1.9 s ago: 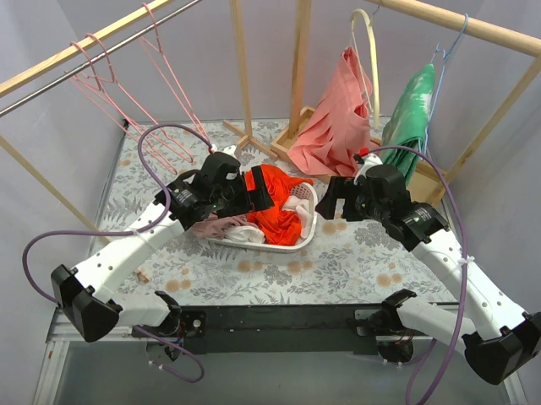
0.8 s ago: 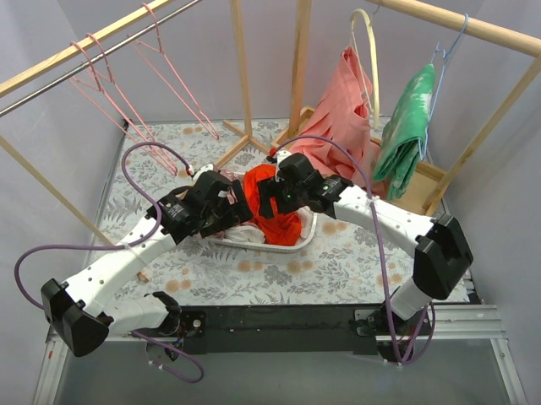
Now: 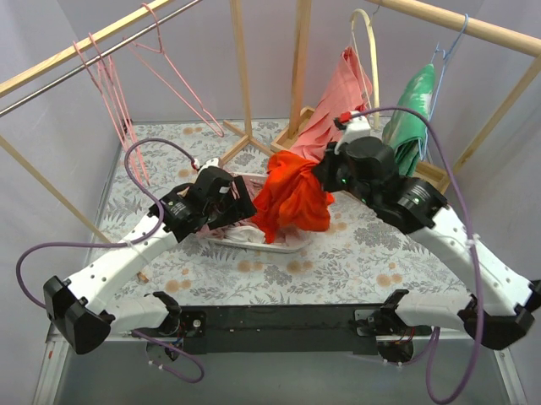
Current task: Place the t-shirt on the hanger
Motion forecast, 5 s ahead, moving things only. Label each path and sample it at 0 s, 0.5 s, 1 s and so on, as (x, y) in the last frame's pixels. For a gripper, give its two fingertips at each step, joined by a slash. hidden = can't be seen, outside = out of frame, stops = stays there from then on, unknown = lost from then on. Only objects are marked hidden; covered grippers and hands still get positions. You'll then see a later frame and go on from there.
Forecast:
orange t-shirt: (292, 194) (313, 215) (333, 235) (333, 235) (332, 235) (332, 235) (332, 235) (332, 235) (331, 234) (319, 208) (307, 197)
robot's left gripper: (230, 219)/(255, 210) (257, 213)/(270, 210) (278, 204)/(292, 203) (277, 212)/(279, 212) (269, 217)/(271, 217) (269, 218)/(270, 218) (266, 218)/(267, 218) (264, 219)/(266, 219) (261, 216)/(262, 216) (253, 189)/(255, 189) (243, 84)/(245, 83)
robot's right gripper: (314, 168)/(314, 168) (348, 228)/(360, 228) (338, 223)/(359, 222) (322, 201)/(342, 202) (317, 185)/(333, 187) (321, 180)/(333, 182) (322, 179)/(334, 181) (319, 184)/(329, 186) (319, 187)/(319, 187) (328, 165)/(328, 165) (355, 73)/(355, 73)

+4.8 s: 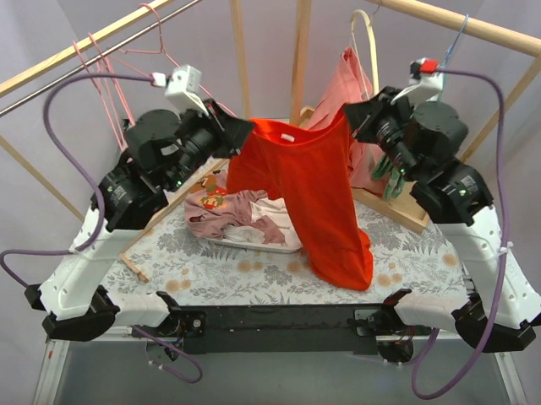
orange t-shirt: (311, 191) (300, 209) (288, 227) (284, 230) stops
pink wire hanger: (174, 73) (174, 73) (173, 73) (173, 73) (173, 73) (173, 73) (173, 72) (172, 64) (178, 57) (197, 55) (229, 119)
robot's left gripper: (251, 122)/(253, 121) (231, 45)/(233, 45) (241, 215)/(243, 214) (244, 203)/(266, 206) (220, 83)/(244, 70) (184, 79)/(209, 66) (172, 80)/(193, 68) (188, 94)/(194, 91) (190, 88)/(192, 87) (215, 95)/(217, 94) (228, 157)/(230, 157)
robot's right gripper: (346, 105)/(346, 105) (365, 50)/(365, 50) (332, 221)/(332, 221) (326, 232)/(331, 232) (322, 229)/(327, 229) (318, 232)/(324, 232) (316, 233)/(322, 233) (316, 234)/(322, 233) (316, 235)/(322, 234) (315, 233)/(321, 233) (318, 227)/(328, 226)

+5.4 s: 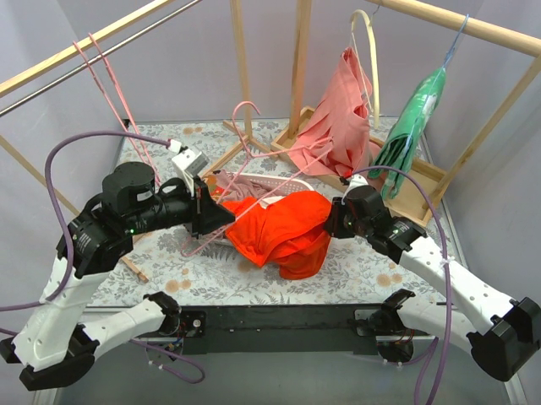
pink wire hanger: (255, 179) (250, 215) (256, 223) (260, 221) (264, 209) (276, 206) (293, 211) (299, 213) (304, 220) (306, 225) (308, 229)
robot's left gripper: (235, 215)/(236, 216) (223, 246)/(224, 248) (230, 248)/(231, 249) (230, 244)/(232, 245) (241, 229)/(242, 231) (259, 226)/(260, 228) (276, 232)/(277, 233) (281, 234)/(282, 235) (285, 234)/(288, 237) (268, 209)/(284, 211) (256, 245)/(271, 247)
robot's right gripper: (324, 225)/(327, 225) (326, 220)/(326, 220) (325, 204)/(325, 204) (322, 195)/(322, 195) (288, 182)/(288, 182) (299, 213)/(303, 212) (299, 208)/(318, 200) (292, 186)/(310, 180) (306, 188)/(306, 188) (313, 196)/(313, 196) (315, 199)/(315, 199)

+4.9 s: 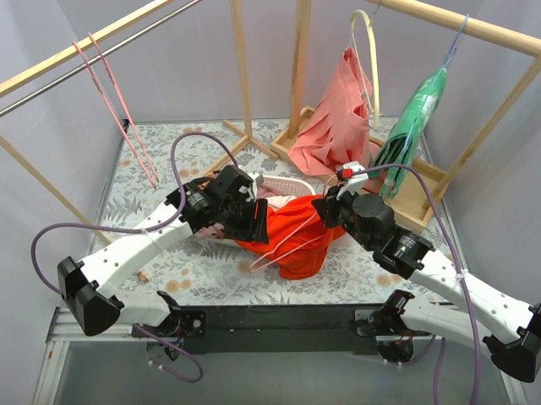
orange t-shirt: (291, 233) (291, 233) (291, 233) (292, 231) (292, 231) (292, 230) (292, 227) (284, 217) (280, 209) (277, 205) (281, 224)
pink wire hanger: (308, 229) (309, 230) (309, 228) (309, 217) (309, 214) (309, 210) (309, 205) (298, 180) (288, 165) (277, 157) (277, 178)
robot's left gripper: (252, 241)/(268, 242) (263, 249)/(279, 252) (267, 247)/(270, 248) (257, 237)/(260, 237) (253, 237)/(256, 237) (253, 223)/(256, 223) (253, 224)/(256, 224) (272, 197)/(274, 197) (269, 155)/(279, 155) (251, 134)/(270, 138) (244, 179)/(257, 183)
robot's right gripper: (315, 199)/(315, 199) (316, 198)/(316, 198) (317, 197)/(317, 197) (327, 188)/(327, 188) (334, 181)/(334, 181) (341, 177)/(341, 177) (340, 169)/(340, 169) (326, 145)/(326, 145) (291, 131)/(291, 131) (280, 103)/(280, 103) (269, 138)/(269, 138)

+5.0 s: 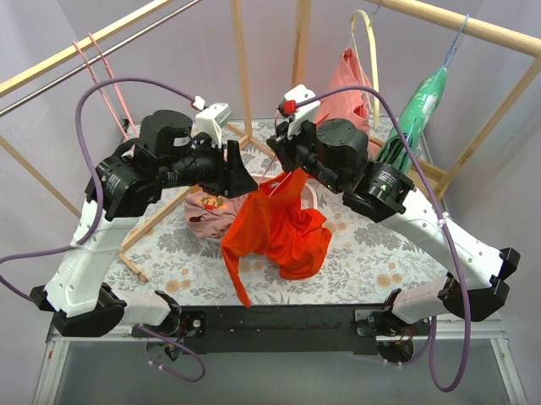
orange t-shirt: (281, 224) (281, 224) (286, 225) (278, 187) (270, 152) (262, 141) (259, 137) (256, 130) (248, 124) (240, 120) (237, 119)
pink wire hanger: (277, 178) (276, 178) (273, 172) (250, 117) (231, 70) (231, 55) (227, 49) (222, 42) (216, 44) (215, 52) (216, 56)
robot's left gripper: (245, 182)/(258, 186) (256, 211)/(264, 213) (274, 211)/(276, 211) (265, 165)/(267, 164) (253, 105)/(256, 103) (251, 83)/(254, 81) (241, 66)/(244, 64) (235, 60)/(238, 59) (225, 58)/(228, 56) (230, 78)/(249, 66) (235, 83)/(265, 70)
robot's right gripper: (269, 138)/(269, 138) (263, 141)/(263, 141) (259, 143)/(261, 141) (276, 144)/(301, 128) (293, 178)/(316, 169) (297, 183)/(319, 175) (300, 189)/(322, 181) (301, 190)/(323, 182) (302, 191)/(323, 183) (301, 197)/(322, 189) (300, 199)/(322, 191)

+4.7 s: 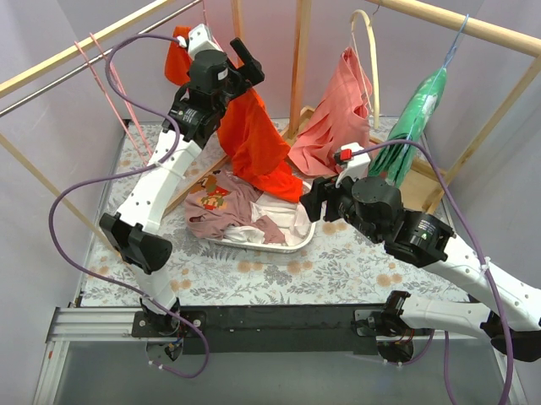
orange t-shirt: (238, 118) (237, 120) (236, 121) (236, 121) (235, 119) (232, 110) (226, 101) (223, 96) (225, 100) (228, 103) (230, 105)
robot's left gripper: (229, 81)/(259, 63) (237, 107)/(265, 101) (229, 199)/(255, 193) (224, 183)/(247, 178) (235, 160)/(250, 157) (240, 129)/(242, 128) (229, 98)/(231, 97) (222, 82)/(231, 77) (228, 155)/(256, 145) (253, 198)/(283, 198) (250, 217)/(283, 216)
robot's right gripper: (301, 197)/(322, 189) (305, 201)/(327, 194) (311, 212)/(333, 207) (313, 216)/(333, 211) (312, 216)/(333, 212) (311, 220)/(332, 214) (313, 221)/(334, 215) (314, 220)/(334, 214) (311, 224)/(333, 217) (310, 227)/(336, 221) (312, 233)/(338, 228)

